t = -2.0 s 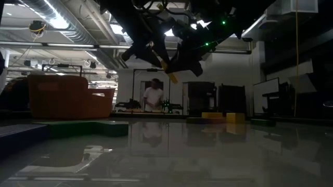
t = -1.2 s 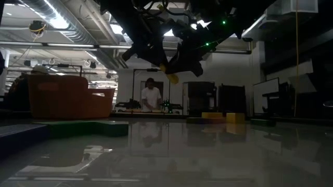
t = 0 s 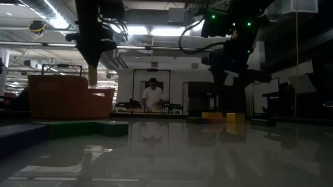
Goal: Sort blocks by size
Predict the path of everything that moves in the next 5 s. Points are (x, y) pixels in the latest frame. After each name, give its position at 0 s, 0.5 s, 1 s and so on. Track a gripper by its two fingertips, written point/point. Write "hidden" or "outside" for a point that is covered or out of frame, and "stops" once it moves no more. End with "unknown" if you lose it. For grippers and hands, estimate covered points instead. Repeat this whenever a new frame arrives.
thin red block: (214, 121) (214, 121) (214, 121) (214, 121) (214, 121) (206, 115) (174, 90) (168, 81) (161, 73) (158, 68) (155, 67)
robot's left gripper: (92, 66)/(95, 67) (90, 66)/(96, 68) (90, 66)/(96, 68) (90, 66)/(96, 68) (92, 68)/(98, 69) (123, 60)/(130, 58) (140, 56)/(147, 50) (150, 64)/(158, 59) (149, 64)/(157, 59) stops
robot's right gripper: (228, 98)/(216, 92) (225, 108)/(213, 103) (223, 120)/(210, 114) (220, 123)/(209, 118) (225, 125)/(218, 122) (208, 112)/(202, 110) (169, 82)/(166, 77) (162, 72)/(160, 67) (157, 65)/(157, 60) (156, 63)/(156, 59) (152, 57)/(151, 53)

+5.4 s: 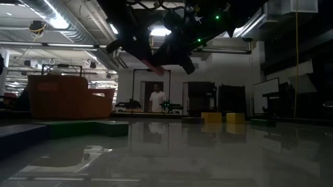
thin red block: (153, 67) (123, 55) (45, 30) hidden (65, 30) (80, 56) hidden hidden hidden hidden hidden
thin dark purple block: (194, 121) (194, 121) (194, 121) (194, 121) (194, 121) (194, 121) (194, 121) (194, 121) (194, 121) (206, 122) (207, 122)
robot's left gripper: (149, 63)/(151, 62) (134, 51)/(136, 50) outside outside (60, 25)/(62, 24) (77, 54)/(80, 54) (82, 68)/(88, 70) (90, 69)/(96, 70) (90, 69)/(97, 70) (90, 69)/(97, 70) (103, 68)/(110, 68)
robot's right gripper: (152, 58)/(151, 53) (156, 64)/(155, 56) (179, 86)/(172, 79) (178, 83)/(169, 78) (179, 81)/(169, 75) (185, 78)/(172, 71) (211, 101)/(198, 95) (207, 113)/(195, 108) (206, 119)/(195, 115) (213, 120)/(201, 116) (215, 123)/(205, 121)

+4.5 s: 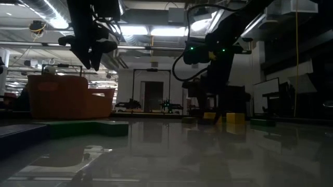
thin dark purple block: (206, 122) (207, 122) (190, 120) (147, 76) (145, 70) (140, 66) (131, 67) (111, 73) hidden hidden hidden
thin olive green block: (190, 120) (190, 120) (182, 119) (176, 119) stops
robot's left gripper: (90, 69)/(97, 70) (103, 68)/(110, 68) (135, 53)/(141, 47) (133, 58)/(140, 53) (135, 64)/(141, 59) (136, 64)/(139, 62) (135, 64)/(137, 63) (97, 76)/(99, 76) (92, 76)/(99, 77) (148, 58)/(155, 54) (169, 95)/(175, 92)
robot's right gripper: (213, 120)/(201, 116) (215, 123)/(205, 121) (193, 116)/(187, 113) (152, 77)/(150, 73) (143, 64)/(142, 60) (142, 61)/(140, 56) (147, 64)/(146, 57) (187, 84)/(180, 77) (214, 84)/(206, 78) (243, 91)/(234, 85) (243, 95)/(234, 90)

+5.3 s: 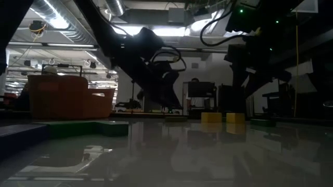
thin olive green block: (176, 119) (176, 119) (177, 118) (178, 118) (177, 84) (127, 57) (91, 63) hidden hidden hidden hidden
thick yellow block: (236, 118) (236, 118) (236, 118) (236, 118) (236, 118) (236, 118) (236, 118) (236, 118) (236, 118) (236, 118) (228, 112)
robot's left gripper: (172, 107)/(179, 105) (172, 114)/(177, 114) (169, 120)/(175, 121) (171, 120)/(174, 120) (174, 91)/(175, 91) (121, 58)/(122, 57) (89, 65)/(92, 66) (78, 78)/(84, 81) (76, 81)/(81, 84) (79, 81)/(84, 83) (84, 80)/(90, 82)
robot's right gripper: (242, 95)/(233, 89) (238, 93)/(229, 87) (238, 93)/(229, 87) (238, 93)/(229, 87) (235, 91)/(233, 86) (240, 96)/(241, 92) (231, 96)/(236, 93) (233, 103)/(240, 99) (230, 109)/(237, 105) (233, 119)/(240, 115) (227, 114)/(231, 112)

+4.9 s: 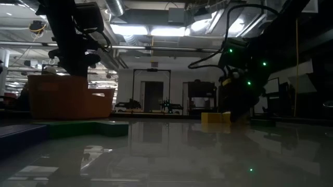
thick yellow block: (234, 117) (207, 93) (186, 71) (177, 61) (176, 59) (176, 58) (176, 58) (179, 64) (180, 67) (181, 68) (179, 65)
robot's left gripper: (80, 81)/(86, 82) (120, 68)/(125, 63) (142, 55)/(147, 48) (160, 59)/(164, 50) (165, 57)/(169, 48) (166, 56)/(170, 48) (166, 54)/(170, 45) (172, 63)/(176, 54) (173, 69)/(178, 61) (172, 71)/(176, 64) (172, 75)/(178, 64)
robot's right gripper: (232, 117)/(236, 114) (206, 90)/(207, 87) (178, 60)/(179, 58) (176, 57)/(176, 55) (175, 55)/(175, 53) (175, 55)/(175, 53) (175, 55)/(175, 53) (177, 60)/(177, 58) (178, 62)/(178, 58) (178, 62)/(177, 58) (177, 59)/(175, 55)

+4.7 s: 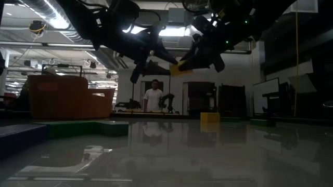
thick yellow block: (181, 69) (178, 62) (175, 58) (175, 58) (173, 58) (140, 62) (102, 67) hidden hidden hidden hidden
thick yellow block: (210, 117) (210, 117) (210, 117) (210, 117) (210, 117) (210, 117) (210, 117) (209, 117) (203, 116) (193, 110) (168, 89)
robot's left gripper: (171, 74)/(176, 65) (174, 72)/(178, 60) (175, 68)/(177, 57) (175, 67)/(177, 58) (174, 68)/(175, 60) (137, 66)/(140, 62) (93, 75)/(100, 73) (88, 79)/(96, 77) (102, 74)/(110, 70) (126, 54)/(131, 46) (141, 64)/(147, 56)
robot's right gripper: (177, 61)/(176, 57) (176, 56)/(173, 52) (175, 48)/(171, 45) (175, 50)/(172, 46) (178, 56)/(173, 49) (208, 68)/(199, 58) (215, 99)/(203, 91) (218, 115)/(206, 108) (218, 120)/(208, 115) (198, 111)/(192, 106) (173, 90)/(169, 83)

